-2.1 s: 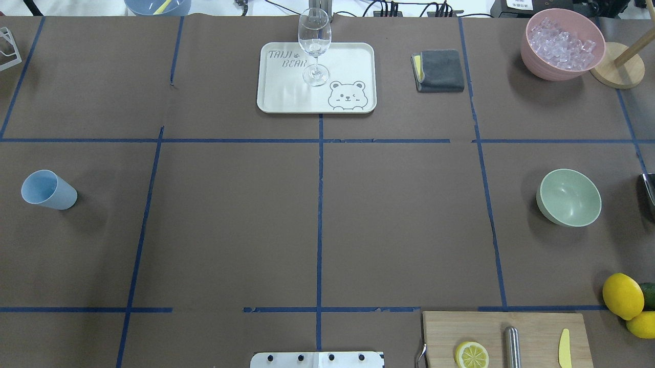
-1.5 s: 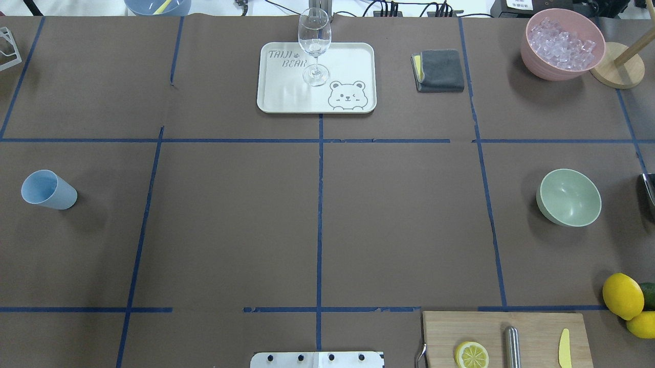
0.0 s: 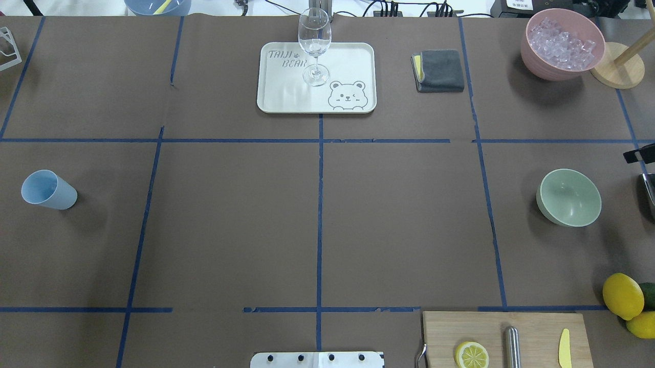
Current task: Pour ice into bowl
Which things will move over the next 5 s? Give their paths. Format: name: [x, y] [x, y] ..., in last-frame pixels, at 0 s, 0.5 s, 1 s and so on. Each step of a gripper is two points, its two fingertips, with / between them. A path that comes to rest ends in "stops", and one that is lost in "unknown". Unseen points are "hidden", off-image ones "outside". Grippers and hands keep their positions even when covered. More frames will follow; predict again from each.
green bowl: [569, 198] [569, 198] [569, 198] [568, 199] [559, 198] [513, 181] [467, 165] [383, 167] [308, 169] [252, 174] [239, 186]
robot's right gripper: [625, 159]/[654, 144] [587, 185]/[617, 171] [579, 196]/[609, 182] [575, 198]/[601, 184] [581, 190]/[583, 189] [559, 178]/[561, 177] [490, 164]/[492, 164] [406, 164]/[408, 164] [334, 171]/[336, 171] [273, 178]/[275, 178] [257, 196]/[259, 196]

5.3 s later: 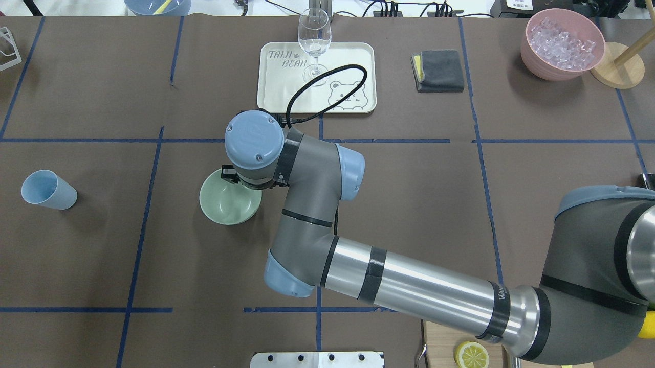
robot's left gripper: outside outside outside outside outside outside outside/[0, 181] [16, 212]/[54, 214] [18, 218]/[57, 220] [35, 213]/[73, 214] [37, 212]/[73, 214]
robot's right gripper: [250, 182]/[269, 183] [295, 124]/[337, 124] [450, 93]/[490, 84] [621, 106]/outside outside outside outside stops

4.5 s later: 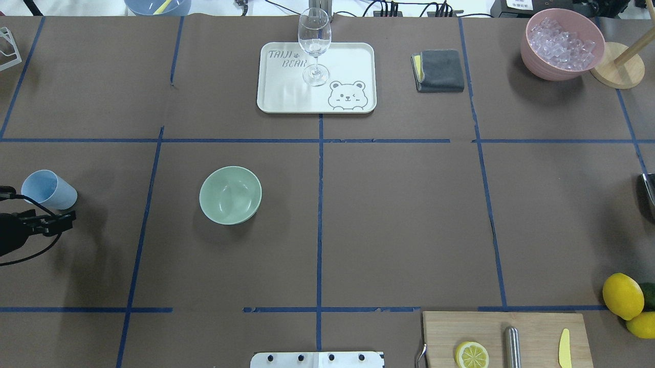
light blue cup: [49, 190] [49, 189] [49, 189] [49, 188] [49, 186] [49, 184] [49, 182] [50, 166] [50, 145] [75, 124] [110, 104]
robot's left gripper: [35, 213]/[73, 214] [37, 212]/[73, 214] [33, 203]/[70, 205] [37, 194]/[75, 195] [40, 192]/[76, 193] [38, 186]/[73, 187] [38, 182]/[72, 182] [45, 176]/[70, 176] [41, 146]/[69, 152] [63, 118]/[92, 131] [109, 98]/[137, 113]

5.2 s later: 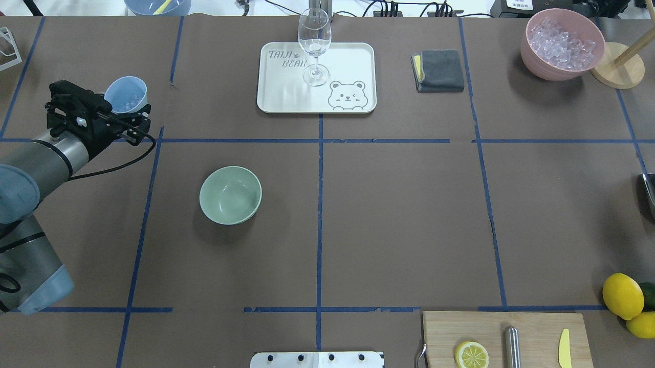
light blue cup: [126, 97] [129, 97] [150, 121] [179, 139] [188, 153] [188, 157] [188, 159] [190, 161] stops
clear ice cubes: [126, 105] [128, 104] [145, 125] [171, 137] hidden hidden hidden hidden hidden [231, 199] [234, 201]
robot's left gripper: [118, 93]/[146, 108] [116, 90]/[146, 107] [135, 108]/[161, 128] [166, 125]/[187, 144] [179, 136]/[194, 155] [183, 138]/[191, 157] [191, 144]/[194, 163] [196, 149]/[196, 167] [196, 150]/[195, 168] [196, 150]/[191, 166] [194, 150]/[189, 166]

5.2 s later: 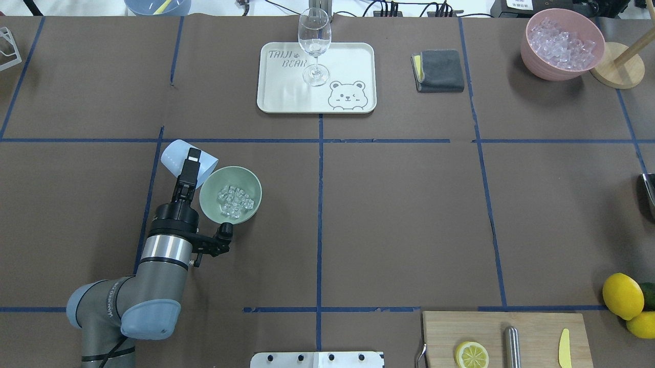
light blue cup: [189, 164] [195, 165] [200, 166] [206, 167] [207, 169] [178, 167] [110, 164] [65, 164] [49, 164] [33, 165] [37, 173]
robot's left gripper: [194, 150]/[189, 166] [195, 148]/[190, 165] [192, 144]/[198, 162] [196, 148]/[218, 169] [201, 154]/[230, 170] [172, 159]/[200, 170] [101, 155]/[129, 165] [54, 167]/[80, 169] [26, 162]/[52, 161] [24, 163]/[51, 163] [31, 173]/[57, 173]

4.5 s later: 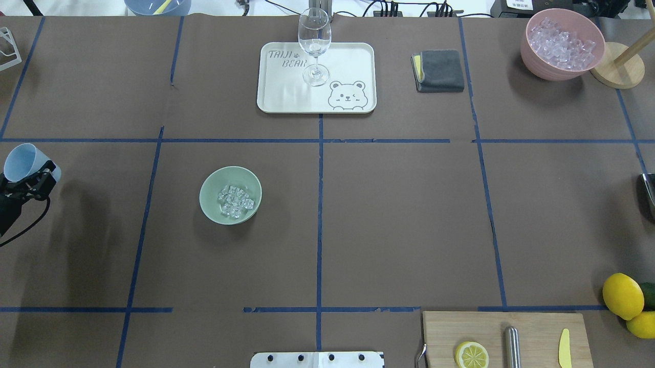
light blue cup: [32, 165] [38, 173] [44, 181] stops
robot's left gripper: [24, 164]/[51, 163] [31, 173]/[58, 174] [38, 179]/[65, 180] [31, 179]/[69, 182] [39, 176]/[77, 183] [23, 157]/[62, 168] outside/[34, 152] outside outside outside outside
robot's right gripper: outside outside outside outside outside outside outside outside outside outside [612, 135]/[649, 125]

